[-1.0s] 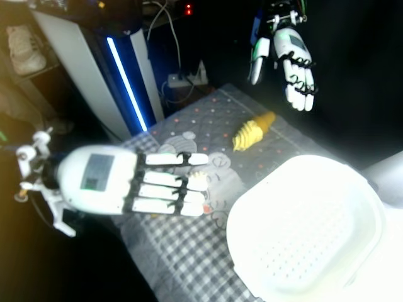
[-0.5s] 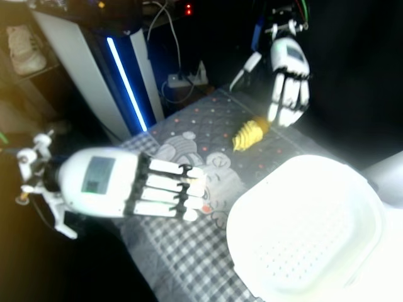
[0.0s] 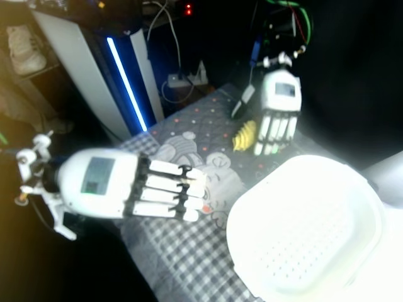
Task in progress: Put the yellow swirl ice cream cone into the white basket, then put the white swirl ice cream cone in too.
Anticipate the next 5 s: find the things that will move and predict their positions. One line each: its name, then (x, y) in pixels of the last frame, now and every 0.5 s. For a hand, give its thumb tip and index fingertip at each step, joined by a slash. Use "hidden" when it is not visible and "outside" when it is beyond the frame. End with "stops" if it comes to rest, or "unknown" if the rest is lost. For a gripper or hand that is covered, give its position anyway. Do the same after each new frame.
yellow swirl ice cream cone: (253, 131) (255, 129) (273, 127) (304, 173) (328, 209) (327, 209) (330, 208) stops
white swirl ice cream cone: (178, 194) (178, 194) (178, 194) (178, 194) (178, 194) (178, 194) (178, 194) (178, 194) (178, 193) (176, 197) (174, 203)
left robot hand: (142, 174)/(202, 173) (142, 175)/(203, 174) (143, 176)/(203, 177) (149, 177)/(206, 179) (156, 176)/(209, 177) (167, 160)/(217, 155) (170, 150)/(222, 147) (177, 164)/(221, 170) (180, 177)/(211, 187) (178, 184)/(205, 196) (216, 183)/(250, 195)
right robot hand: (233, 117)/(257, 154) (243, 122)/(259, 147) (255, 120)/(277, 148) (282, 156)/(317, 188) (298, 178)/(346, 215) (276, 152)/(333, 190) (254, 97)/(308, 108) (239, 75)/(289, 72) (241, 77)/(290, 73) (241, 80)/(287, 79) (240, 85)/(285, 89)

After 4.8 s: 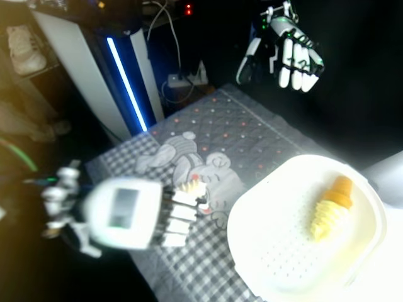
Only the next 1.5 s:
white swirl ice cream cone: (174, 203) hidden hidden (284, 215)
left robot hand: (173, 191)/(204, 203) (280, 171)/(320, 184) (291, 172)/(342, 179) (302, 173)/(364, 174)
right robot hand: (239, 84)/(283, 87) (243, 87)/(289, 92) (239, 88)/(285, 96) (235, 89)/(281, 101)

